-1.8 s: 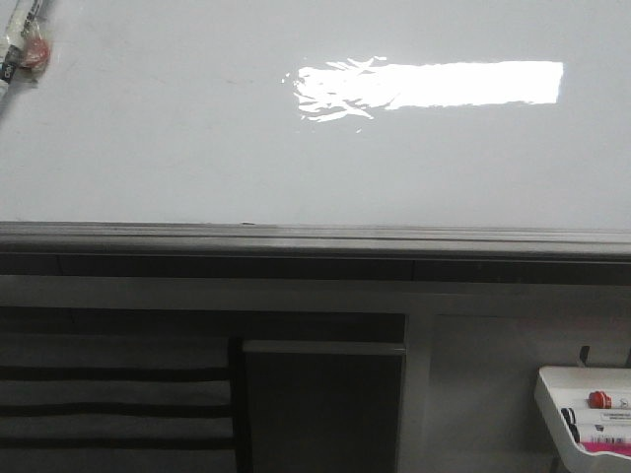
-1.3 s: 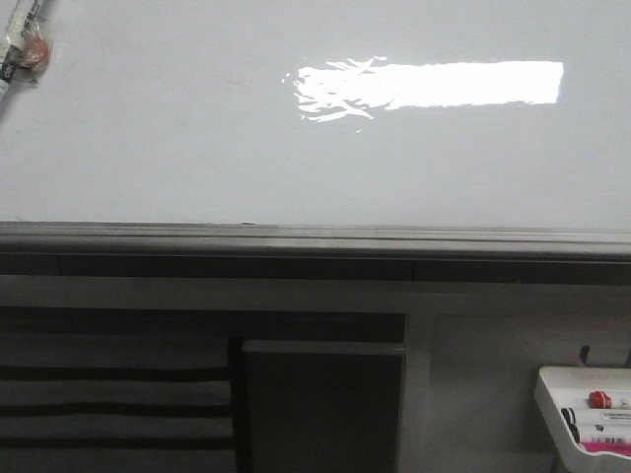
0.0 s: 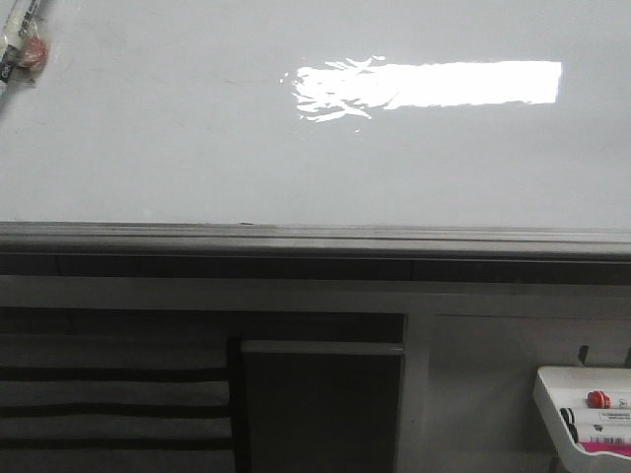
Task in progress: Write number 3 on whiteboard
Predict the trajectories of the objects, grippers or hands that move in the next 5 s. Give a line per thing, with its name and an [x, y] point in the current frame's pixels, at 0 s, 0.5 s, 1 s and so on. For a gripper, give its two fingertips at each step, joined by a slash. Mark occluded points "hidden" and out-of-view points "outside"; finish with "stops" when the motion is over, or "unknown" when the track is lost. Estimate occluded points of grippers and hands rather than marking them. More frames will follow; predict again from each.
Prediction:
black whiteboard marker with taped red magnet: [18, 41] [18, 41] [18, 41] [18, 41] [18, 41] [18, 41] [18, 41] [20, 41] [28, 41] [65, 33] [156, 9]
left gripper: outside outside outside outside outside outside [35, 91]/[34, 41] [40, 94]/[46, 49] [30, 95]/[34, 57] [40, 92]/[34, 62] [114, 76]/[111, 43]

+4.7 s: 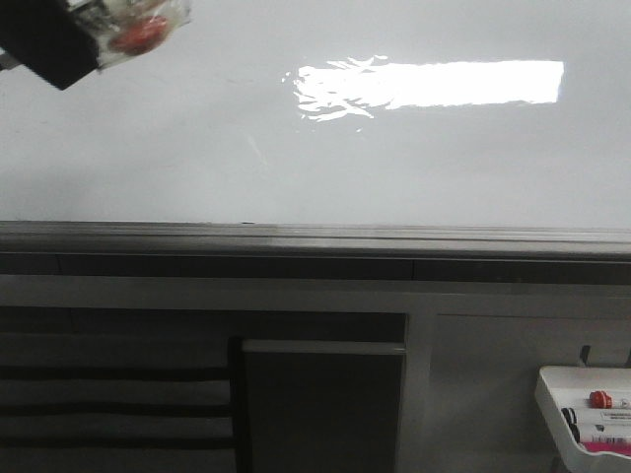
black whiteboard marker with taped red magnet: [120, 15] [180, 5] [177, 6] [177, 7] [177, 7] [183, 8] hidden [625, 33] [498, 6] [399, 9] [377, 35]
left gripper: [81, 79]/[79, 44] [136, 75]/[133, 41] [131, 78]/[128, 44] [129, 80]/[127, 46] [129, 80]/[126, 46] [142, 75]/[136, 34] [134, 16]/[128, 0] outside outside outside outside
right gripper: outside [375, 0]/[396, 2] outside outside outside outside outside outside outside [375, 0]/[396, 1] [388, 21]/[412, 25]

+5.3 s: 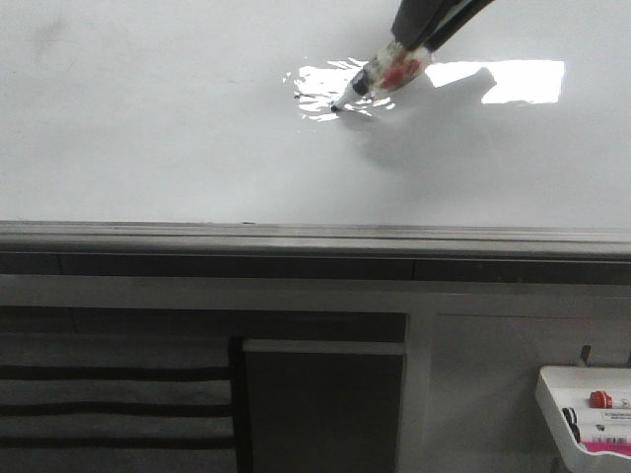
black whiteboard marker with taped red magnet: [394, 61] [352, 102] [332, 83] [305, 15] [282, 7] [273, 3] [270, 2] [270, 2] [269, 2] [266, 2] [193, 5]
left gripper: outside outside outside outside outside outside outside [209, 60]/[199, 3] [261, 78]/[245, 16] [256, 68]/[242, 29] [191, 63]/[180, 27]
right gripper: [402, 41]/[428, 48] [355, 89]/[382, 92] [341, 69]/[368, 74] [328, 0]/[352, 6] [314, 0]/[337, 0] outside outside outside outside outside outside

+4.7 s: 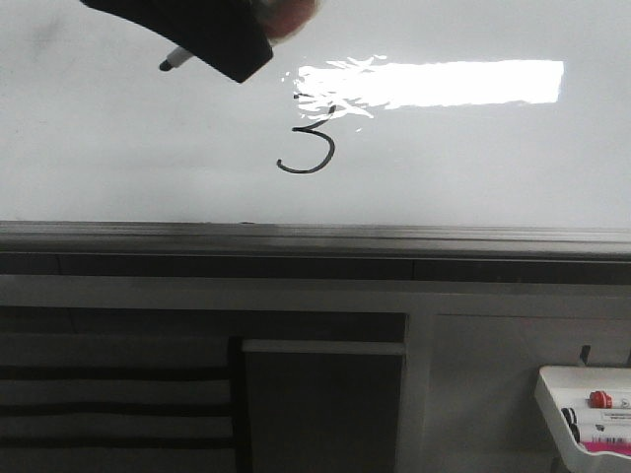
black whiteboard marker with taped red magnet: [266, 3] [145, 7] [49, 64] [46, 59] [47, 63] stops
left gripper: [256, 70]/[243, 31] [148, 59]/[138, 25] [68, 111]/[62, 42] [67, 105]/[64, 39] [61, 64]/[54, 11] outside outside outside outside outside outside

